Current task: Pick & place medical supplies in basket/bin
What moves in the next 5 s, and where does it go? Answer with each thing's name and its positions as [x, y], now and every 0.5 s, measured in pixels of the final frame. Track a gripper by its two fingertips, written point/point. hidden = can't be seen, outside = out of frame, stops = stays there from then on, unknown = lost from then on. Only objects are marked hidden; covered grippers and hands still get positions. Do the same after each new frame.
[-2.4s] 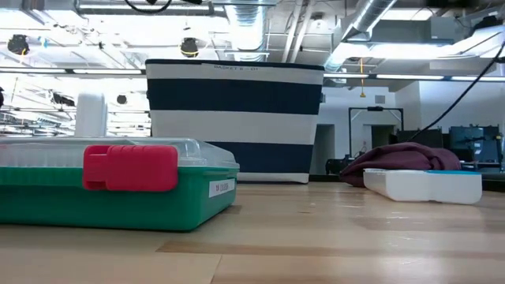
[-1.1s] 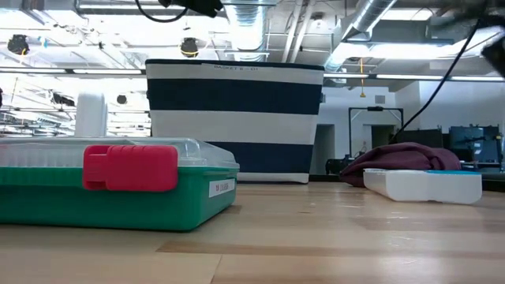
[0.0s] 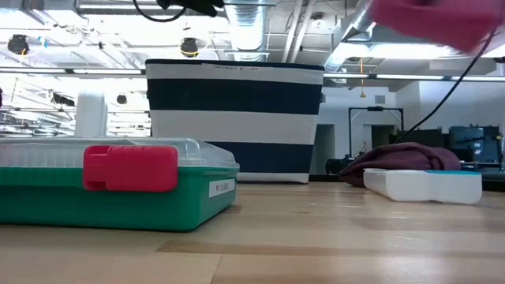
robot's left gripper: [217, 13]/[222, 6] outside outside outside outside [107, 22]/[111, 2] outside outside outside outside outside
robot's right gripper: [412, 7]/[400, 31] outside [251, 83]/[256, 84] [255, 121]/[261, 122] [278, 8]/[283, 14] outside outside outside stops

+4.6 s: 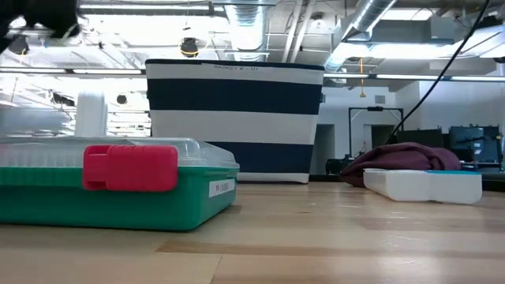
robot's left gripper: outside [202, 2]/[205, 1] [236, 98]/[239, 97] [238, 115]/[244, 115] [245, 60]/[251, 57] [220, 15]/[226, 11] outside outside outside [333, 24]/[340, 14] [343, 97]/[350, 95]
robot's right gripper: outside outside outside outside outside outside outside/[374, 10] [440, 50]/[440, 53] [441, 78]/[451, 93] [438, 120]/[453, 133] [414, 166]/[434, 175]

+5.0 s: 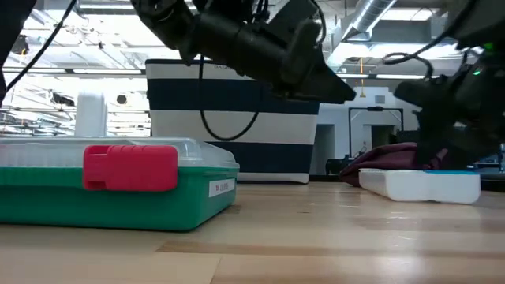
green plastic case with clear lid and red latches: [113, 184] [113, 184] [113, 184] [113, 184] [113, 184] [105, 183] [93, 181] stops
white and blue pill organizer: [421, 185] [350, 184] [342, 184] [331, 184] [331, 184] [330, 185] [330, 185] [330, 185] [329, 184] [320, 171] [319, 164]
robot's left gripper: [343, 97]/[350, 95] [318, 134]/[325, 133] [294, 158]/[301, 160] [288, 174]/[295, 177] [279, 182]/[287, 187] [271, 171]/[280, 177] [259, 182]/[266, 189] [262, 146]/[272, 153] [276, 164]/[280, 167] [276, 169]/[276, 170] [275, 173]/[275, 173]
robot's right gripper: [414, 166]/[434, 175] [349, 166]/[366, 177] [345, 176]/[361, 186] [332, 171]/[346, 182] [331, 170]/[347, 184] [332, 169]/[348, 185] [330, 168]/[346, 184] [330, 167]/[345, 183] [329, 166]/[345, 183] [315, 152]/[331, 174] [290, 147]/[305, 174]

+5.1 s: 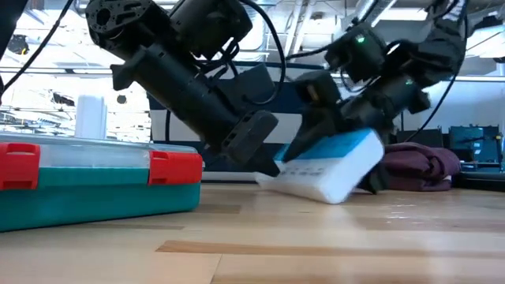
white and blue pill organizer: [322, 166] [316, 157] [301, 33] [271, 33] hidden hidden hidden hidden hidden hidden hidden
robot's left gripper: [277, 170]/[277, 170] [262, 143]/[262, 143] [200, 26]/[200, 26] outside outside outside outside [161, 50]/[160, 36] [173, 88]/[178, 77] [129, 78]/[129, 59] [108, 133]/[106, 137]
robot's right gripper: [286, 163]/[302, 189] [286, 157]/[295, 171] [263, 16]/[265, 34] [253, 36]/[258, 42] [232, 99]/[239, 104] [229, 117]/[239, 122] [239, 67]/[248, 75] outside outside outside outside

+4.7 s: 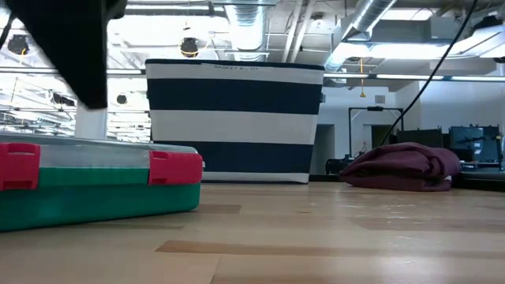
green plastic case with clear lid and red latches: [94, 181] [94, 181] [93, 181] [93, 181] [94, 182] [89, 180] [83, 179] stops
robot's left gripper: [104, 104]/[101, 100] [117, 137]/[115, 140] [121, 138]/[119, 140] [124, 139]/[122, 140] [116, 158]/[113, 162] [53, 170]/[34, 178] [55, 128]/[39, 132] [55, 139]/[39, 146] [33, 134]/[12, 141] [42, 115]/[13, 123] [38, 159]/[3, 179]

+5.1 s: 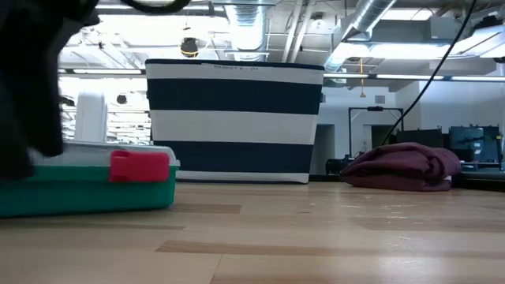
green plastic case with clear lid and red latches: [85, 177] [89, 177] [95, 171] [107, 144] hidden hidden hidden hidden hidden hidden hidden
robot's left gripper: [54, 151]/[26, 169] [71, 155]/[52, 174] [49, 168]/[32, 186] [120, 94]/[119, 94] outside [227, 46]/[227, 46] [247, 111]/[247, 111] [245, 102]/[248, 101] [232, 64]/[236, 63] outside [107, 18]/[107, 13]
robot's right gripper: outside outside outside outside outside outside outside outside outside outside [396, 1]/[389, 12]

